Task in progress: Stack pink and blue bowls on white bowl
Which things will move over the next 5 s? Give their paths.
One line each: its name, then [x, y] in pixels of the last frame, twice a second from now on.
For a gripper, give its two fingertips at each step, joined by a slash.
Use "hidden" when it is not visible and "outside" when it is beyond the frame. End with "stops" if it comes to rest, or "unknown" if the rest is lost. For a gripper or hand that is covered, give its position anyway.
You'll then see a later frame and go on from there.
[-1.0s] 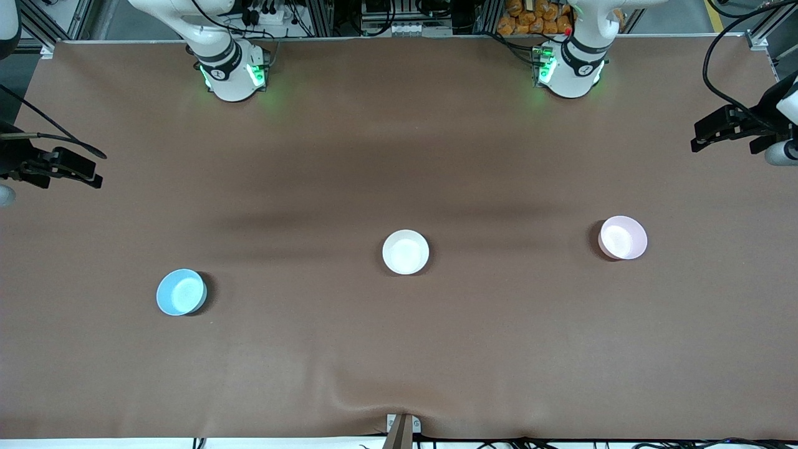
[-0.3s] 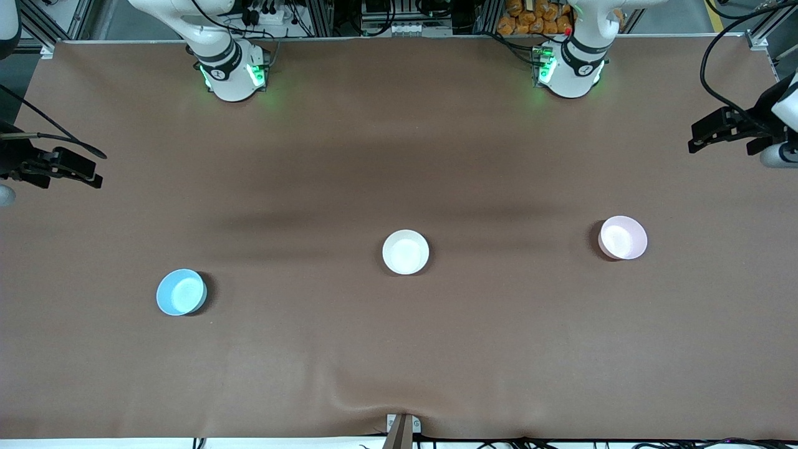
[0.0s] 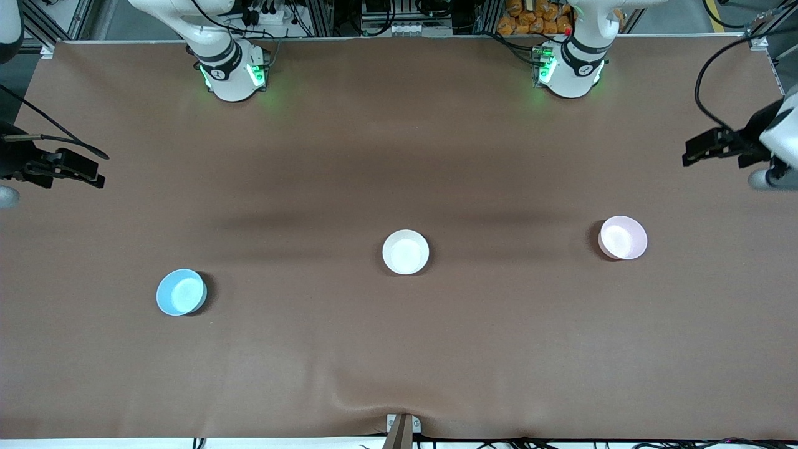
pink bowl: [622, 237] [622, 237] [622, 237] [622, 237] [620, 241] [615, 249] [593, 260] [518, 272] [443, 263] [406, 253] [404, 251]
robot's left gripper: [686, 162]/[737, 163] [667, 205]/[712, 207] [644, 222]/[682, 223] [637, 233]/[667, 235] [634, 236]/[656, 238] [642, 240]/[644, 240] [624, 266]/[625, 266] [544, 274]/[545, 274] [464, 259]/[465, 259] [429, 251]/[430, 251] [424, 247]/[425, 247]
robot's right gripper: [54, 184]/[101, 183] [65, 185]/[111, 185] [69, 187]/[114, 187] [70, 188]/[116, 188] [72, 188]/[117, 188] [75, 194]/[120, 194] [94, 214]/[135, 214] [122, 250]/[159, 252] [129, 277]/[162, 282] [151, 286]/[178, 291] [164, 290]/[169, 291]

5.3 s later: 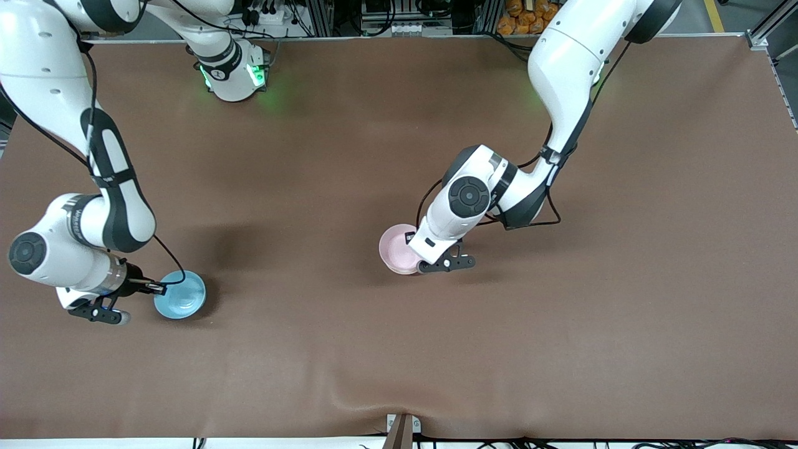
blue bowl: [180, 294] [219, 269] [286, 250] [334, 242] [379, 235] [403, 236] [404, 241] [404, 244] [404, 246] stops
robot's left gripper: [423, 245]/[424, 245] [424, 247]/[428, 247] [421, 260]/[449, 256] [482, 280]/[519, 274] [549, 281]/[589, 276] [623, 238]/[670, 235] [660, 167]/[714, 165] [681, 133]/[737, 128] [685, 144]/[740, 141] stops
robot's right gripper: [161, 290]/[162, 291] [179, 262]/[180, 262] [267, 242]/[268, 243] [313, 234]/[314, 235] [369, 225]/[370, 226] [383, 229]/[384, 229] [386, 234]/[387, 234] [387, 235]/[388, 236] [378, 236]/[394, 245] [307, 237]/[336, 252] [192, 241]/[222, 253]

